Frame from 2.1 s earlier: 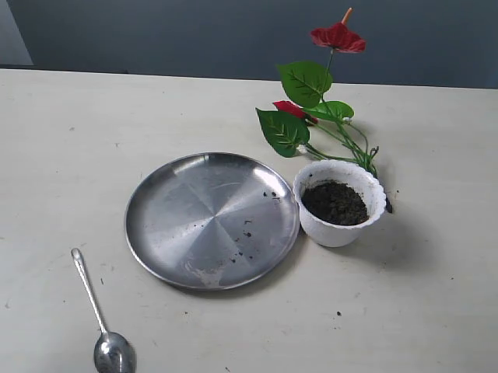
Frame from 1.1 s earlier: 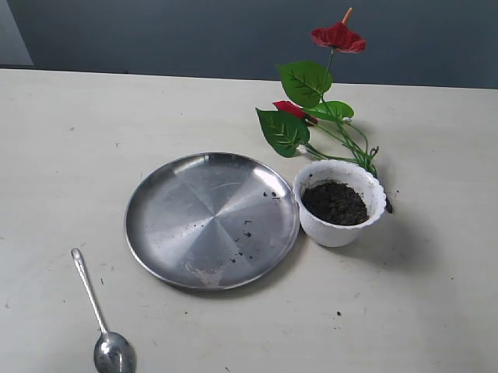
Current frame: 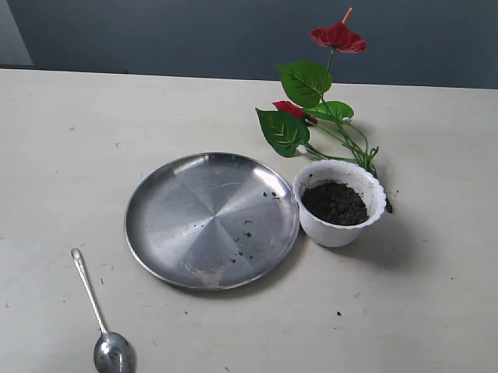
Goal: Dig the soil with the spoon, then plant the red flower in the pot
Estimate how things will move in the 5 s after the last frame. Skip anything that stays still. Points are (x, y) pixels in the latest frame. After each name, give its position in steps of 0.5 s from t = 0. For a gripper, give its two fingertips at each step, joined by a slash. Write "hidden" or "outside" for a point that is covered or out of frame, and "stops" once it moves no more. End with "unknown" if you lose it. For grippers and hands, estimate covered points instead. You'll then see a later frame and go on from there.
metal spoon: (101, 320) (101, 320) (101, 320) (101, 320) (101, 320) (101, 320) (105, 320) (104, 317) (105, 317) (114, 309) (123, 301)
robot's right gripper: outside outside (141, 53)/(141, 53) (38, 305)/(43, 297) (40, 313)/(62, 283) (56, 313)/(77, 285) (72, 303)/(72, 302) (66, 283)/(66, 282) (64, 280)/(88, 252) (75, 298)/(98, 272) (84, 291)/(87, 287)

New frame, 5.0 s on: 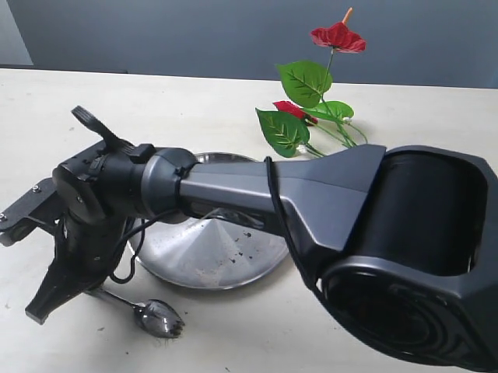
metal spoon: (123, 301) (78, 203) (255, 112) (321, 145) (317, 145) (323, 159) (324, 143) (328, 169) (334, 96) (219, 159) (220, 225)
robot's right gripper: (84, 291)/(87, 287) (44, 187)/(48, 184) (254, 43)/(258, 42) (308, 111)/(312, 110) (303, 123)/(307, 122) (307, 127)/(310, 126) (307, 114)/(310, 112) (306, 138)/(309, 136) (317, 60)/(320, 59) (192, 122)/(195, 120) (198, 205)/(201, 202)

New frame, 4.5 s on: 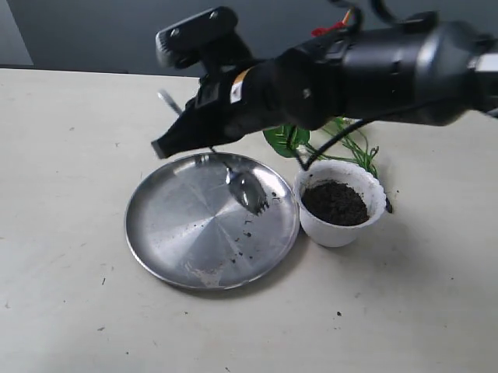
metal spoon: (219, 159) (220, 225) stops
red flower with green leaves: (321, 110) (321, 110) (321, 110) (321, 110) (321, 110) (324, 91) (351, 27) (368, 34) (371, 64) (358, 72) (346, 61)
robot's right gripper: (192, 122)/(195, 120) (198, 205)/(201, 202) (191, 210)/(210, 195) (342, 105)/(367, 94) (320, 128)/(341, 118) (330, 103)/(330, 103) (349, 30)/(349, 30) outside (362, 64)/(362, 63) (348, 62)/(348, 62) (331, 50)/(331, 49)

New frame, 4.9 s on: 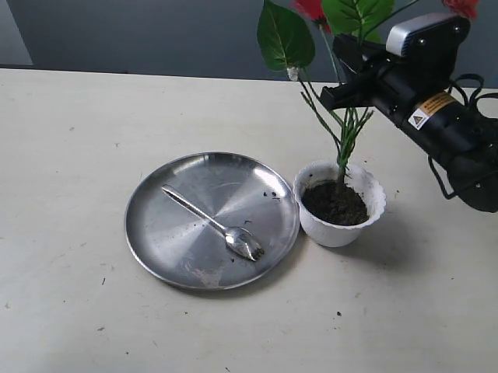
red flower with green leaves: (347, 56) (343, 79) (339, 102) (337, 114) (337, 113) (324, 104) (316, 98) stops
robot's right gripper: (339, 41)/(339, 41) (284, 98)/(284, 98) (316, 116)/(316, 116) (321, 135)/(322, 135) (322, 136)/(322, 135) (325, 164)/(333, 161) (340, 161)/(349, 158) (402, 149)/(413, 146) (474, 101)/(486, 100) outside outside

